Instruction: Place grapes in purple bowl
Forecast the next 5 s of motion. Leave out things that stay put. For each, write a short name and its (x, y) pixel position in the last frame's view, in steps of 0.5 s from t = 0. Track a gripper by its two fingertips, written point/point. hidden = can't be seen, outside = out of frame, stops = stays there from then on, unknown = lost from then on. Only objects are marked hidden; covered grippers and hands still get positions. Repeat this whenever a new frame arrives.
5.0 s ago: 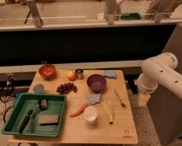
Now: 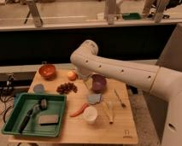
robot's right gripper: (90, 90)/(77, 74) (84, 88)/(72, 74) (79, 88)/(66, 74) (76, 87)/(63, 74) (80, 85)/(64, 75) (80, 86)/(65, 76) (81, 85)/(66, 76) (81, 85)/(66, 77) (80, 86)/(66, 79) (79, 90)/(64, 83) (76, 92)/(61, 84)

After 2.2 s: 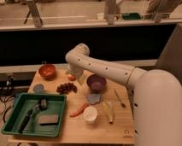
robot's right gripper: (80, 85)/(65, 75) (80, 85)/(65, 76) (81, 85)/(66, 76) (81, 85)/(66, 77) (80, 88)/(65, 80) (78, 90)/(63, 83) (75, 93)/(60, 86) (75, 93)/(60, 86) (75, 93)/(60, 86) (75, 94)/(60, 87) (70, 93)/(64, 90)

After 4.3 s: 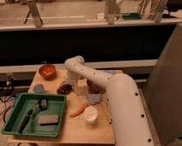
bunch of dark red grapes: (66, 89) (67, 89) (68, 90) (68, 89) (70, 85) (73, 81) (77, 78) (81, 76) (87, 75) (92, 75) (94, 74)
robot's right gripper: (75, 94)/(60, 87) (72, 94)/(62, 89) (69, 92)/(66, 91) (68, 89)/(65, 88) (70, 86)/(67, 85) (73, 82)/(71, 81) (77, 79)/(75, 78) (81, 76)/(78, 75) (87, 75)/(85, 74) (92, 75)/(90, 73) (94, 74)/(92, 73)

